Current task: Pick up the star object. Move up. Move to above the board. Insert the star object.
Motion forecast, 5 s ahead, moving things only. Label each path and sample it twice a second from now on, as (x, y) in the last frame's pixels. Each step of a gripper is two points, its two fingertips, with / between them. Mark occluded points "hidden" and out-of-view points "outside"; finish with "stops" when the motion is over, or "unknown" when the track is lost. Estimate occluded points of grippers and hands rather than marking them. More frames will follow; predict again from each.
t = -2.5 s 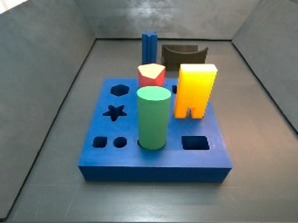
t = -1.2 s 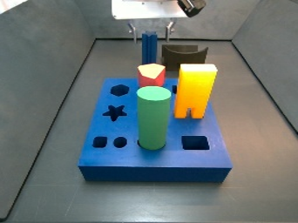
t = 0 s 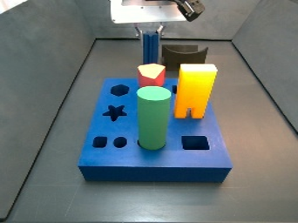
blue star peg: (150, 50) (152, 46) (153, 42) (154, 28) (156, 11) (158, 0) hidden hidden hidden hidden (133, 8)
gripper: (157, 46)/(145, 46) (158, 46)/(146, 47) (159, 41)/(147, 42) (160, 26)/(147, 27) (162, 2)/(148, 3) outside outside outside outside outside outside

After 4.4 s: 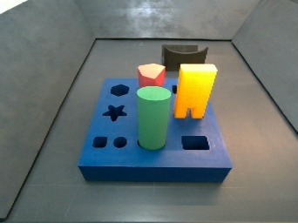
blue star peg: hidden (135, 2) (123, 32) (122, 55) (118, 68) (116, 79) (113, 86) (113, 87) (109, 88) (112, 89) (111, 95)
gripper: outside outside (138, 24)/(113, 24) (136, 48)/(112, 47) (132, 62)/(109, 60) (130, 74)/(108, 72) (126, 83)/(104, 81) (125, 82)/(104, 81) (121, 84)/(99, 83) (125, 84)/(103, 83) (124, 86)/(102, 86)

